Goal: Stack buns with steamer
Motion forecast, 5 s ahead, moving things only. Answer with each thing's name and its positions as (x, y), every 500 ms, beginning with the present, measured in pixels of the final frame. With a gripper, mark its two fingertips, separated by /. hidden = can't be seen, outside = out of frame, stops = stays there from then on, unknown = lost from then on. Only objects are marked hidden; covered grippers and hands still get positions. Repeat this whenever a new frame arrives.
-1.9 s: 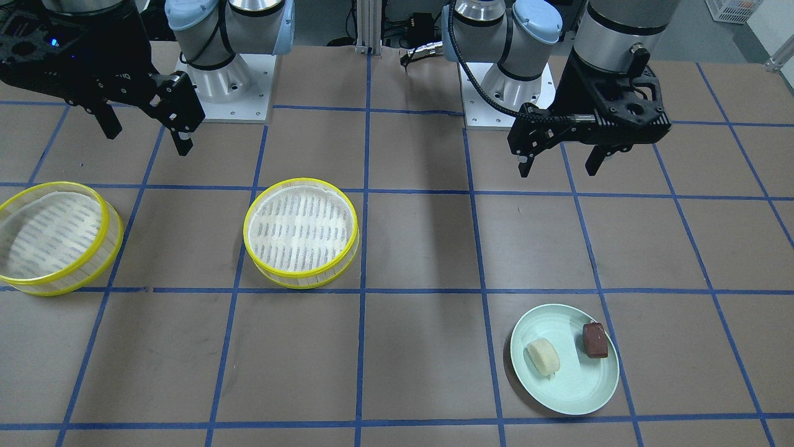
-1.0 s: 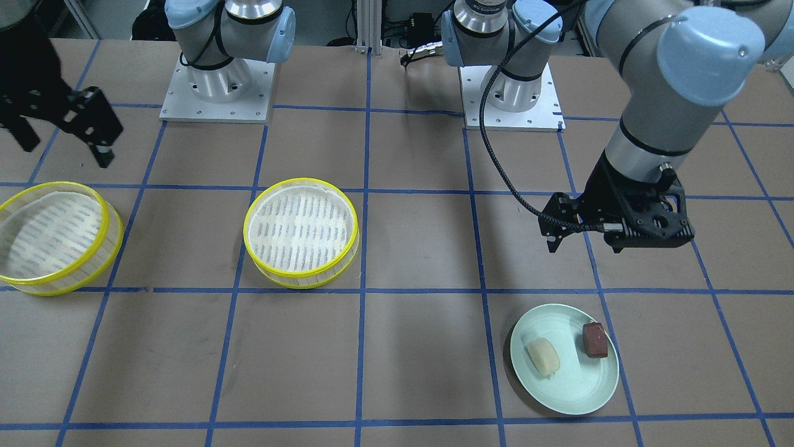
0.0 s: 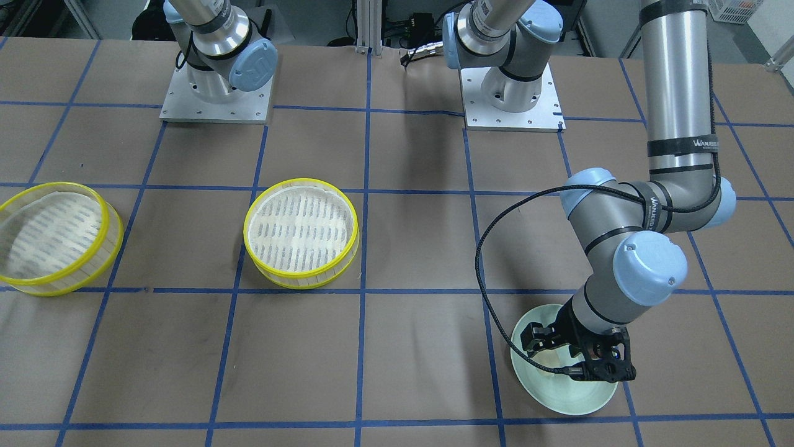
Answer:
yellow-rimmed steamer tray: (56, 237) (52, 241) (48, 244) (26, 208) (21, 180) (47, 180) (79, 182) (138, 192) (196, 202) (249, 209) (286, 214)
white bun: (542, 358) (536, 349) (530, 340) (426, 293) (340, 251) (320, 235) (304, 221) (304, 223) (304, 224) hidden hidden
robot's left gripper: (569, 353)/(529, 353) (552, 355)/(536, 355) (540, 343)/(535, 343) (430, 293)/(426, 293) (316, 220)/(312, 220) (323, 201)/(319, 201) (335, 204)/(307, 207) (358, 216)/(313, 220) (403, 242)/(356, 246) (522, 290)/(470, 288) (616, 320)/(564, 314)
robot's right gripper: outside (9, 249)/outside outside outside outside outside outside (75, 190)/(69, 190) (145, 193)/(139, 192) (193, 194)/(188, 193) (236, 204)/(231, 204)

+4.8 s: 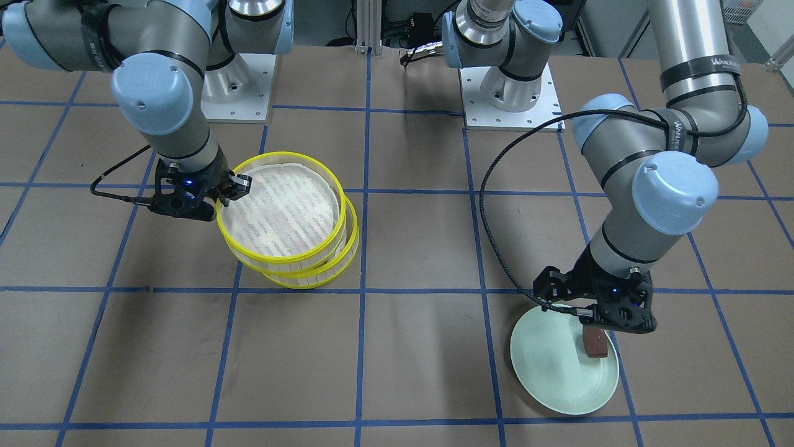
brown bun: (595, 339) (595, 339) (587, 335) (563, 323) (538, 310) (481, 281) (360, 220) (304, 195) (290, 185) stops
robot's left gripper: (597, 314)/(544, 307) (623, 333)/(573, 327) (608, 343)/(574, 338) (602, 340)/(598, 340) (591, 330)/(587, 329) (490, 279)/(487, 279) (351, 204)/(348, 205) (296, 179)/(293, 179) (327, 187)/(287, 191) (414, 219)/(362, 221) (511, 209)/(452, 210)
robot's right gripper: (227, 200)/(222, 200) (243, 209)/(238, 208) (243, 210)/(238, 210) (245, 213)/(241, 212) (250, 213)/(234, 212) (248, 210)/(196, 207) (202, 161)/(133, 155) (194, 134)/(121, 127) (195, 138)/(123, 132) (196, 134)/(124, 127) (199, 130)/(127, 123)

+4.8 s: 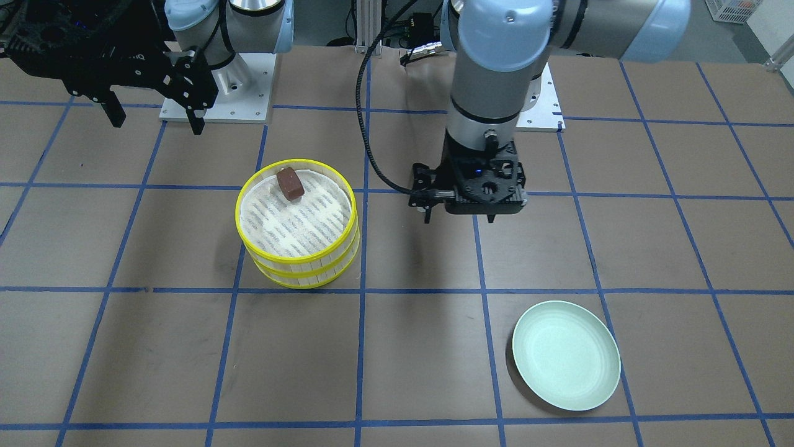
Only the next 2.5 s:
robot's left gripper: (485, 218)/(427, 219) (551, 186)/(490, 186) (596, 149)/(532, 149) (607, 136)/(543, 137) stops

